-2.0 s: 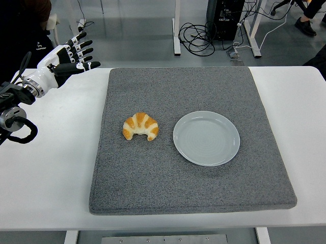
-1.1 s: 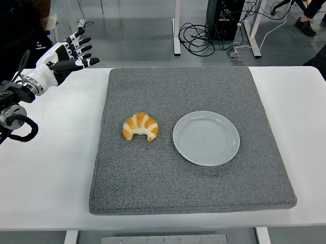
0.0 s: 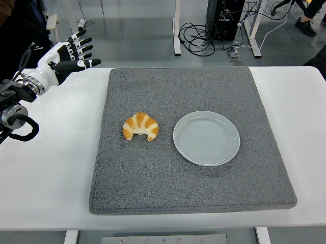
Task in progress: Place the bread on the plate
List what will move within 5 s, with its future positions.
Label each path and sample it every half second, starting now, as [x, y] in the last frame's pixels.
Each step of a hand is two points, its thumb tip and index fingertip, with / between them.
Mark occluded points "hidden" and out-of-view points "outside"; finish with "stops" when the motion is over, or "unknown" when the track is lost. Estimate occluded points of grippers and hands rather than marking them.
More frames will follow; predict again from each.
croissant bread: [141, 126] [141, 126] [141, 126] [141, 126] [141, 126] [141, 126] [141, 126] [140, 126] [139, 127] [135, 121] [125, 104]
white and black robot hand: [101, 62]/[86, 30] [135, 77]/[134, 33] [141, 90]/[154, 42] [131, 111]/[152, 69] [133, 128]/[154, 94] [136, 134]/[155, 102] [139, 135]/[156, 104] [144, 137]/[159, 109] [143, 136]/[155, 121] [140, 131]/[151, 115] [128, 114]/[141, 99]

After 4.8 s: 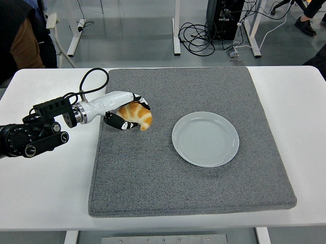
croissant bread: [134, 115] [110, 86] [113, 54] [140, 56] [182, 69] [200, 92] [190, 108] [188, 124] [190, 128] [192, 131] [192, 132]
white and black robot hand: [138, 125]/[150, 109] [113, 96]/[126, 82] [116, 64]/[130, 49] [142, 67]/[159, 52] [183, 80]/[202, 67] [200, 101]/[219, 89] [190, 115]/[207, 104] [188, 130]/[205, 121] [190, 135]/[208, 126] [192, 138]/[212, 126] [188, 147]/[217, 120]

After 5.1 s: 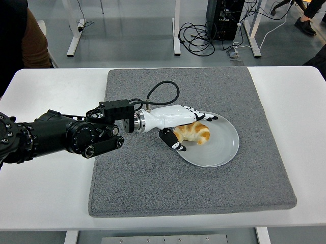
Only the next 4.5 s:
white and black robot hand: [186, 150]/[218, 118] [189, 152]/[224, 117] [217, 152]/[254, 107] [206, 114]/[221, 62] [186, 90]/[187, 40] [169, 71]/[159, 26] [152, 62]/[138, 28] [142, 64]/[127, 33] [140, 68]/[128, 33] [139, 69]/[125, 35]

